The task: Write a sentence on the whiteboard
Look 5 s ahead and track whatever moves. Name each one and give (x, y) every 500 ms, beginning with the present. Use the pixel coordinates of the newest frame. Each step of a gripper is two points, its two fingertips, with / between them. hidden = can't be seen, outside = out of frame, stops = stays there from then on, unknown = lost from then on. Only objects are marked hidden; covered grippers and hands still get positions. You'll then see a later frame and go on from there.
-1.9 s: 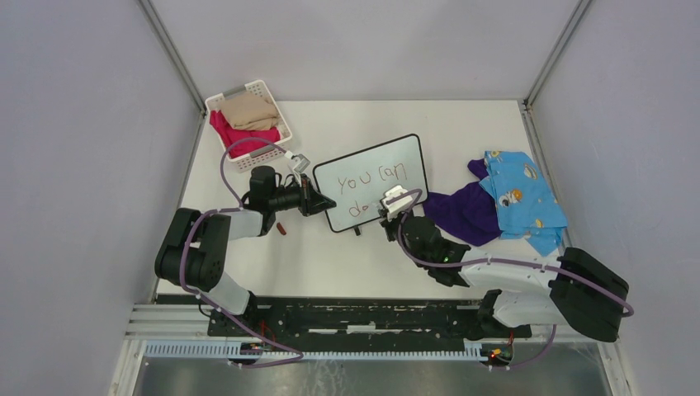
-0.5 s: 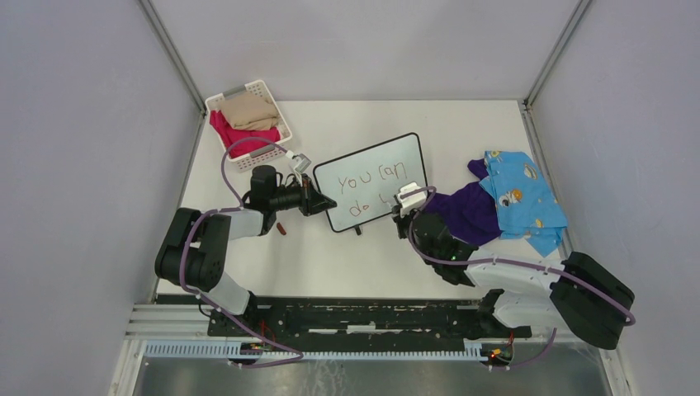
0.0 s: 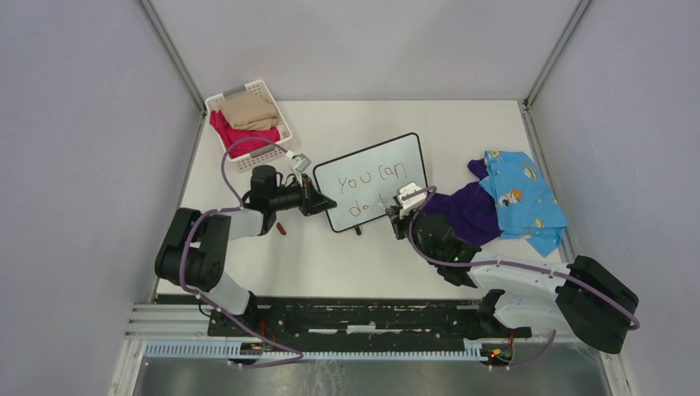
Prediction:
white marker: (389, 209) (392, 209) (394, 205) (397, 201) (395, 200) (398, 204) (399, 203) (401, 201) (402, 201) (404, 202) (408, 201)
robot's right gripper: (388, 207)/(391, 206) (391, 207)/(393, 206) (397, 201)/(399, 200) (396, 197)/(398, 196) (395, 196)/(398, 195) (398, 201)/(401, 200) (400, 205)/(403, 204) (399, 200)/(402, 199) (402, 196)/(404, 195) (403, 200)/(406, 199) (407, 199)/(409, 198)

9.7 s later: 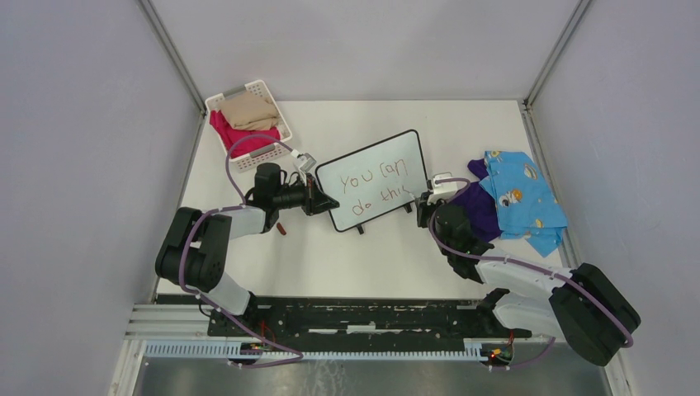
robot's right gripper: (418, 198)/(421, 198) (413, 201)/(415, 200) (410, 195)/(413, 195) (412, 193)/(414, 193) (412, 190)/(414, 190) (412, 190)/(414, 189) (418, 186)/(421, 186) (433, 199)/(436, 199) stops

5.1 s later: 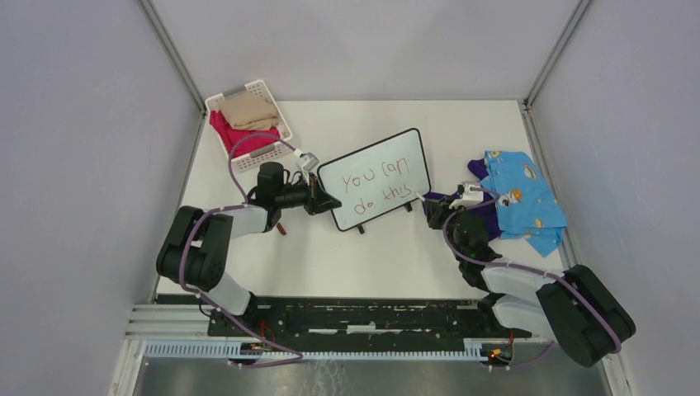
white marker: (425, 202) (425, 201) (427, 199) (436, 199) stops
robot's left gripper: (340, 203)/(341, 204) (341, 203)/(341, 204) (340, 203)/(341, 204) (339, 202)/(341, 203) (319, 198)/(335, 205) (260, 183)/(289, 177) (248, 213)/(275, 198) (258, 231)/(281, 216) (276, 228)/(287, 221) stops
robot's right gripper: (428, 199)/(430, 199) (427, 198)/(429, 198) (429, 196)/(431, 196) (438, 198)/(440, 198) stops

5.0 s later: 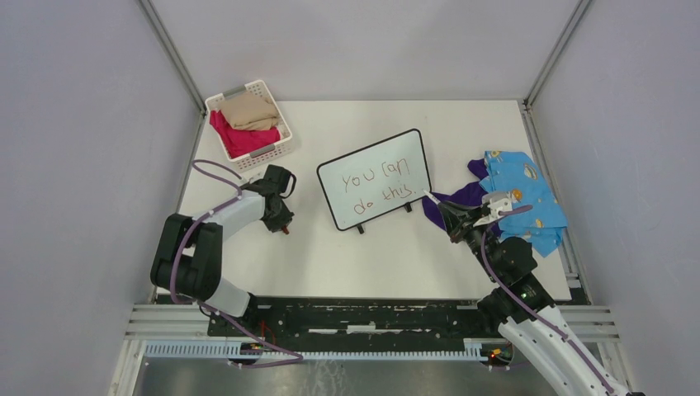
white marker: (440, 202) (441, 202) (442, 202) (434, 186) (426, 169) (402, 175) (374, 207) (386, 202) (399, 197) (392, 198) (389, 196)
red marker cap: (284, 229) (285, 228) (287, 228) (286, 199) (286, 170) (292, 144) (305, 128) (327, 134) (348, 139) stops
robot's left gripper: (280, 228)/(285, 225) (282, 227)/(286, 224) (283, 226)/(286, 224) (276, 217)/(279, 215) (261, 163)/(264, 162) (294, 134)/(296, 133) (303, 121)/(303, 121) (318, 124)/(317, 124) (346, 135)/(345, 134) (356, 135)/(355, 135) (350, 135)/(349, 135)
robot's right gripper: (440, 203)/(443, 202) (441, 202)/(443, 201) (442, 202)/(445, 201) (443, 203)/(445, 202) (439, 179)/(442, 178) (394, 168)/(396, 165) (370, 207)/(373, 204) (383, 196)/(386, 194) (406, 196)/(409, 194) (388, 201)/(391, 198) (390, 198)/(393, 195)

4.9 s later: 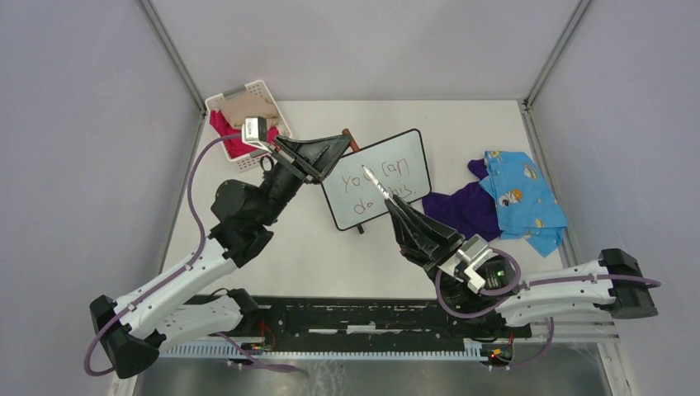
white marker: (388, 197) (391, 195) (391, 195) (391, 195) (390, 195) (389, 193) (389, 192) (391, 190) (394, 190) (395, 187) (396, 184)
red marker cap: (351, 140) (353, 144) (357, 149) (362, 154) (363, 155) (368, 157) (370, 158) (372, 159) (376, 158) (378, 155) (379, 152)
robot's left gripper: (351, 135)/(350, 135) (353, 139)/(352, 138) (358, 145)/(357, 144) (362, 149)/(361, 148) (364, 151)/(364, 150) (369, 154)/(368, 154) (371, 155)/(370, 155) (374, 157)/(374, 157) (379, 158)/(379, 157) (388, 160)/(388, 160) (396, 172)/(396, 171)
robot's right gripper: (389, 198)/(393, 196) (394, 196)/(397, 193) (392, 196)/(395, 193) (393, 196)/(396, 193) (392, 195)/(395, 193) (391, 192)/(395, 190) (391, 191)/(394, 188) (392, 190)/(395, 188) (393, 189)/(397, 187) (396, 185)/(400, 183) (398, 181)/(402, 179)

